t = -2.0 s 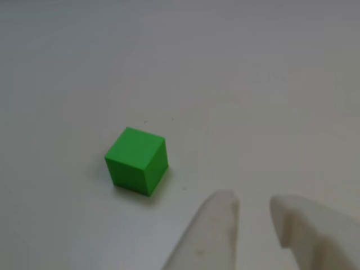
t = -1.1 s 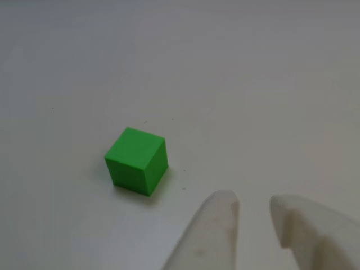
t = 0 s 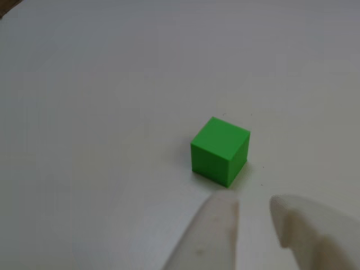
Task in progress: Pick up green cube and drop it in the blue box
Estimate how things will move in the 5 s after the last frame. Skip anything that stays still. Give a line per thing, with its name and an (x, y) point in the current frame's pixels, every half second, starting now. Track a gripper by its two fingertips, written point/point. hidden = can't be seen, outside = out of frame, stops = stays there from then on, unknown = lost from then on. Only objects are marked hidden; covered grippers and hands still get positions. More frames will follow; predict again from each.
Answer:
green cube: (220, 151) (218, 146) (216, 157) (215, 197) (215, 213) (215, 231) (215, 233) (222, 246) (266, 265) (264, 217) (254, 194)
white robot gripper: (228, 194)/(277, 199) (228, 194)/(277, 199) (228, 194)/(277, 199) (228, 194)/(277, 199) (228, 194)/(279, 198) (228, 194)/(287, 197) (228, 194)/(287, 197) (228, 194)/(287, 197) (228, 194)/(287, 197) (228, 194)/(288, 196) (228, 194)/(317, 194)

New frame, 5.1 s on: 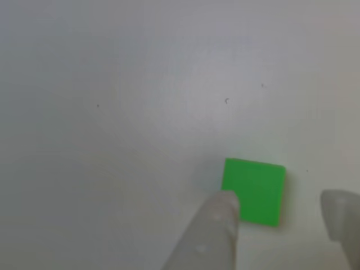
green cube: (253, 192) (254, 174) (272, 160) (296, 164) (313, 186) (327, 200) (342, 213) (340, 213) (336, 214) (321, 218) (307, 222)
white robot gripper: (228, 194)/(327, 194) (228, 194)/(359, 195) (228, 194)/(359, 197) (228, 194)/(359, 197) (228, 194)/(359, 197) (228, 194)/(359, 197) (228, 193)/(359, 197) (228, 193)/(359, 196) (228, 192)/(359, 196) (227, 192)/(358, 195) (227, 192)/(357, 194)

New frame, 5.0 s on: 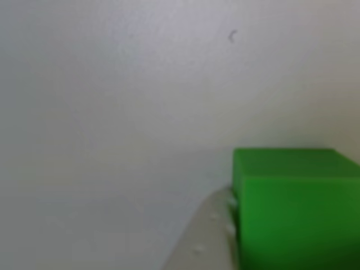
green cube: (307, 222) (307, 222) (307, 222) (307, 222) (307, 222) (307, 222) (307, 222) (307, 222) (307, 222) (307, 222) (285, 207)

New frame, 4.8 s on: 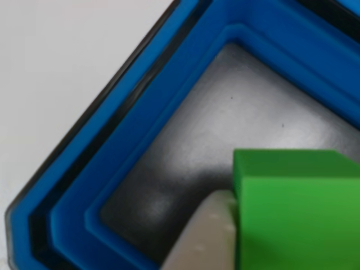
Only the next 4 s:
green cube: (307, 222) (253, 184) (216, 167) (204, 181) (203, 141) (211, 45) (220, 16) (238, 48) hidden
white robot gripper: (227, 194)/(357, 194) (227, 194)/(359, 194) (228, 194)/(359, 194) (228, 194)/(359, 194) (228, 194)/(302, 196) (228, 194)/(272, 200) stops

